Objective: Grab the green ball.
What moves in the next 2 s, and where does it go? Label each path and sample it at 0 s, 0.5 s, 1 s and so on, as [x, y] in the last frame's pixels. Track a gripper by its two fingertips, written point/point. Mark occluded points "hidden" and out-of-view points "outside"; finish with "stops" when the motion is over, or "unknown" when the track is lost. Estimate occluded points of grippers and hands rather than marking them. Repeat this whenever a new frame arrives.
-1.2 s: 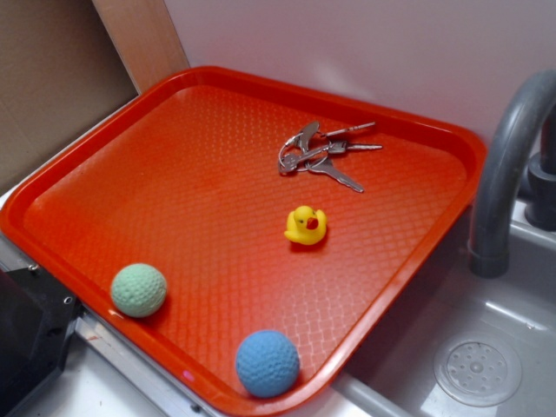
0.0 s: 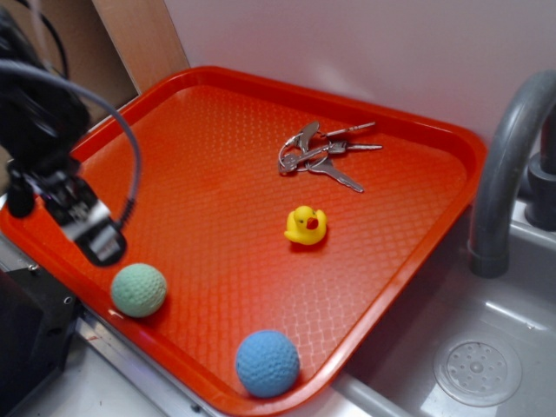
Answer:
green dimpled ball: [139, 290] [150, 299] [162, 308] [127, 261] [63, 163]
black robot gripper: [109, 257]/[87, 222] [144, 294]/[120, 258] [178, 331]/[154, 294] [142, 279]/[118, 247] [83, 169]/[52, 150]

